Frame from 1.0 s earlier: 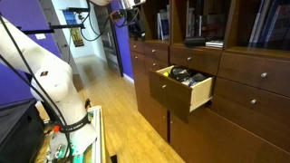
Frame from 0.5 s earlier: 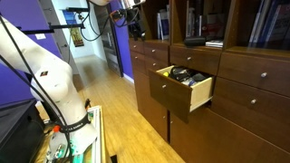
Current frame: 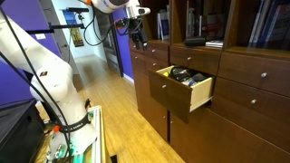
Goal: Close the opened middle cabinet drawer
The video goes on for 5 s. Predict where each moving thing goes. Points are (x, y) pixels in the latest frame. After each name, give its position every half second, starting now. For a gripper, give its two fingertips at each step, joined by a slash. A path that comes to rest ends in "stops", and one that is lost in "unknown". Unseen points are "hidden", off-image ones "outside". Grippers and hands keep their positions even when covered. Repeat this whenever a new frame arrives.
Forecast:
brown wooden drawer: (181, 90) (181, 90) (181, 90) (181, 90) (182, 90) (185, 89) (186, 88) (186, 88) (188, 87) (191, 86) (193, 85)
gripper: (146, 51)/(140, 51) (149, 69)/(144, 67) (152, 82)/(147, 78) (163, 89)/(157, 84) (172, 90)/(165, 84) (177, 83)/(168, 78) (177, 84)/(168, 78) (177, 82)/(167, 77) (181, 79)/(171, 75) (187, 77)/(177, 72) (190, 75)/(180, 70)

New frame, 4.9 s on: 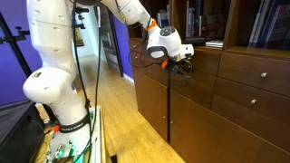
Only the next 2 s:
gripper: (190, 74)/(179, 69) (189, 79)/(178, 73) (183, 88)/(173, 81) (176, 67)/(166, 61) (169, 51)/(158, 46)

